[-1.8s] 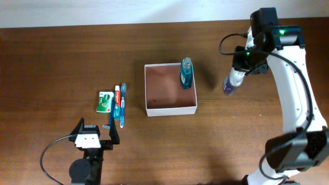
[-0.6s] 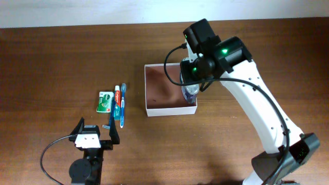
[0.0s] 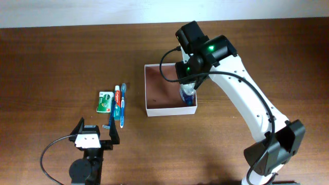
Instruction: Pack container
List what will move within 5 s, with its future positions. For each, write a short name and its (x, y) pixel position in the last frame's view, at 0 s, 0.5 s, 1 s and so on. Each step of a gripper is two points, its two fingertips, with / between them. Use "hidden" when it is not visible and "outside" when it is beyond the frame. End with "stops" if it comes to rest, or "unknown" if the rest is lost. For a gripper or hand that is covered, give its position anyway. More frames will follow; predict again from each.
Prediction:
robot's left gripper: (85, 119)/(112, 118) (85, 119)/(112, 118) (85, 119)/(112, 118) (85, 119)/(112, 118) (85, 119)/(112, 118) (85, 119)/(112, 118) (85, 119)/(112, 118) (82, 113)/(111, 114) (82, 91)/(112, 95) (104, 101)/(127, 104) (107, 111)/(118, 112)
robot's right gripper: (183, 78)/(190, 76) (184, 85)/(191, 84) (185, 86)/(192, 85) (183, 89)/(195, 86) (181, 78)/(195, 75) (239, 70)/(270, 74) (243, 70)/(274, 74) stops

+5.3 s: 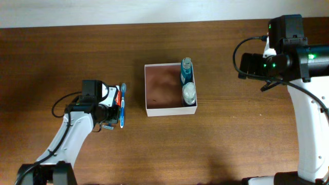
blue razor: (111, 116) (111, 116) (111, 116) (108, 110) (132, 79) (164, 69) hidden hidden hidden hidden (161, 89)
robot's left gripper: (111, 113)/(119, 113) (108, 115)/(115, 115) (112, 116)/(114, 116) (109, 110)/(110, 110) (132, 82)/(134, 82) (163, 73)/(165, 73) (162, 82)/(163, 82) (161, 84)/(162, 85) (161, 88)/(162, 88) (158, 89)/(163, 89) (121, 75)/(135, 75)

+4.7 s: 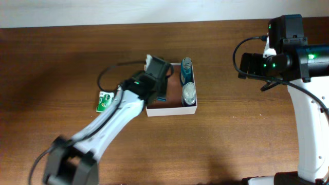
green soap box: (105, 102) (105, 102) (105, 102) (105, 103) (104, 99) (116, 86) (148, 76) (167, 82) (165, 87) (163, 90) (166, 89)
robot's left gripper: (151, 82)/(158, 83) (104, 78)/(123, 78) (92, 91)/(110, 90) (100, 100)/(116, 100) (104, 100)/(114, 100) (106, 79)/(116, 79) (149, 73)/(160, 73) (163, 80)/(174, 80) (161, 84)/(171, 84) (159, 87)/(169, 87) (156, 87)/(169, 86)

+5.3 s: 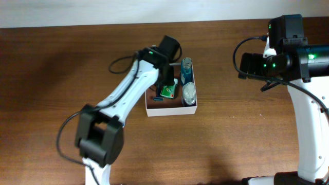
robot's left gripper: (154, 81)/(168, 81) (112, 74)/(126, 73) (110, 88)/(122, 87) (111, 89)/(124, 87) (114, 96)/(126, 95) (114, 96)/(125, 95) (113, 95)/(122, 94) (114, 95)/(121, 94) (113, 96)/(118, 94) (111, 101)/(116, 100) (112, 96)/(116, 95)

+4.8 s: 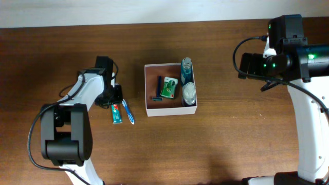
toothpaste tube: (115, 107) (114, 107) (114, 107) (114, 108) (113, 109) (132, 90) (151, 80) (160, 86) (158, 89) (150, 94) (150, 94)
robot's left gripper: (112, 102)/(118, 101) (107, 92)/(118, 90) (109, 100)/(119, 99) (112, 103)/(119, 102) (113, 104)/(117, 103) (118, 76)/(121, 76) (155, 74)/(158, 74) (160, 82)/(163, 82) (158, 85)/(161, 85) (154, 87)/(164, 87) (145, 73)/(156, 73)

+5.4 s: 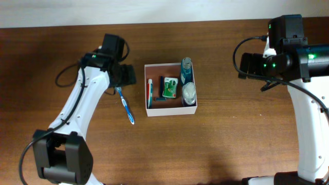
blue toothbrush: (125, 104) (125, 104) (125, 104) (125, 104) (125, 106) (131, 102) (147, 92) (163, 82) (162, 85) (160, 87) (160, 88)
robot's left gripper: (105, 86)/(130, 80) (113, 101)/(129, 95) (117, 103)/(130, 97) (120, 105)/(128, 101) (124, 102)/(124, 102) (124, 95)/(125, 94) (156, 72)/(158, 72) (163, 78)/(164, 78) (161, 81)/(163, 81) (160, 85)/(161, 85) (159, 85)/(162, 85)

